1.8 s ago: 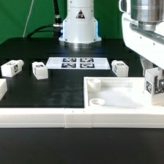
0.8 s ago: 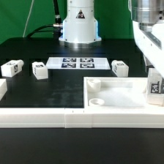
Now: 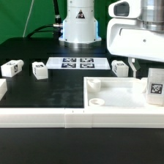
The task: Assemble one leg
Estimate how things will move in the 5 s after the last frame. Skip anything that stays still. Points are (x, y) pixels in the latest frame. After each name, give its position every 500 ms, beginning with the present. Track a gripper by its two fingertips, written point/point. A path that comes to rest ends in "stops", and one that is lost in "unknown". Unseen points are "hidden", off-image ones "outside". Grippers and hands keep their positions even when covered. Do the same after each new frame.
gripper: (142, 78)/outside (142, 80)/outside (148, 80)/outside (149, 79)/(161, 84) (152, 79)/(157, 85) (153, 78)/(156, 86) (147, 76)/outside (142, 78)/outside (140, 81)/outside (147, 82)/outside (148, 81)/(163, 83)

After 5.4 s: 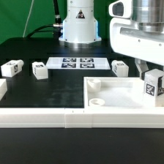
gripper: (148, 80)/(160, 85) (153, 79)/(157, 85) (155, 79)/(155, 85) (157, 76)/(156, 88) (156, 76)/(157, 90) (148, 76)/outside (140, 79)/outside (143, 82)/(163, 84) (145, 82)/(161, 84) (143, 81)/(154, 85) (149, 79)/(150, 84)

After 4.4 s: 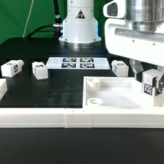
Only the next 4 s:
white table leg with tags: (152, 88) (154, 89) stops
gripper: (143, 81)/(155, 85) (147, 79)/(151, 85) (151, 78)/(150, 84) (152, 78)/(150, 84) (152, 75)/(150, 88) (151, 75)/(154, 87) (145, 76)/outside (139, 77)/outside (136, 78)/outside

